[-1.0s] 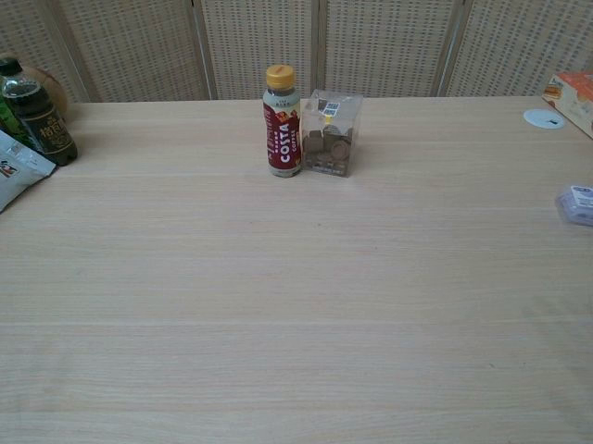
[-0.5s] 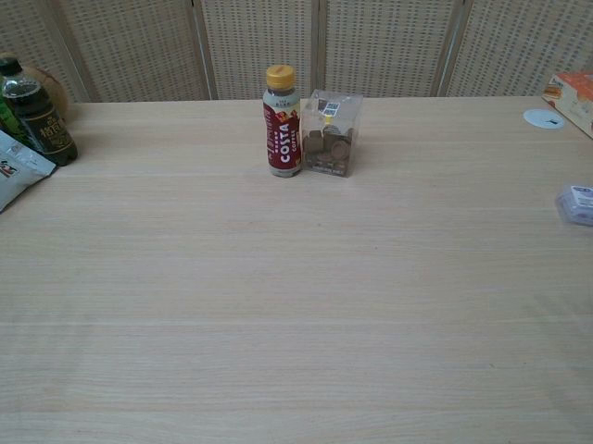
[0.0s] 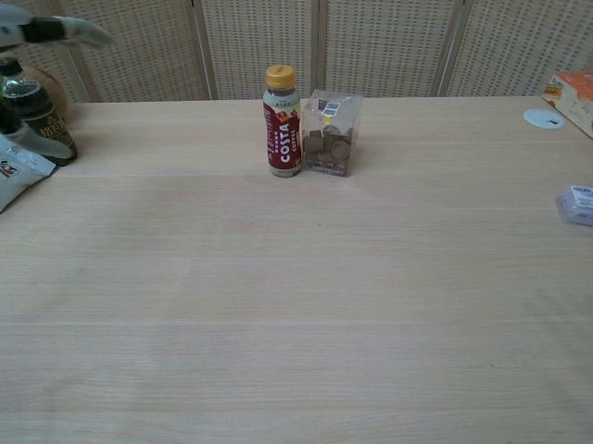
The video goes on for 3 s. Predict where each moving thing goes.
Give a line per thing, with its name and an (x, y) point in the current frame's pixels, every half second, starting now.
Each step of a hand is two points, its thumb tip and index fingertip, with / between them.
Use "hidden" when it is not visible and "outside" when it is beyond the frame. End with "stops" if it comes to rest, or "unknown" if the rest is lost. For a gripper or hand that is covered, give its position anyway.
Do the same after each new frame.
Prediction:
Costa coffee bottle: (283, 123) (283, 123) (283, 123) (280, 124) (265, 123) (251, 77) (257, 0)
left robot hand: (70, 154)/(111, 42) (185, 142)/(232, 47) (246, 130)/(285, 42) (273, 139)/(299, 69) (275, 126)/(276, 97) (276, 104)/(272, 72) outside

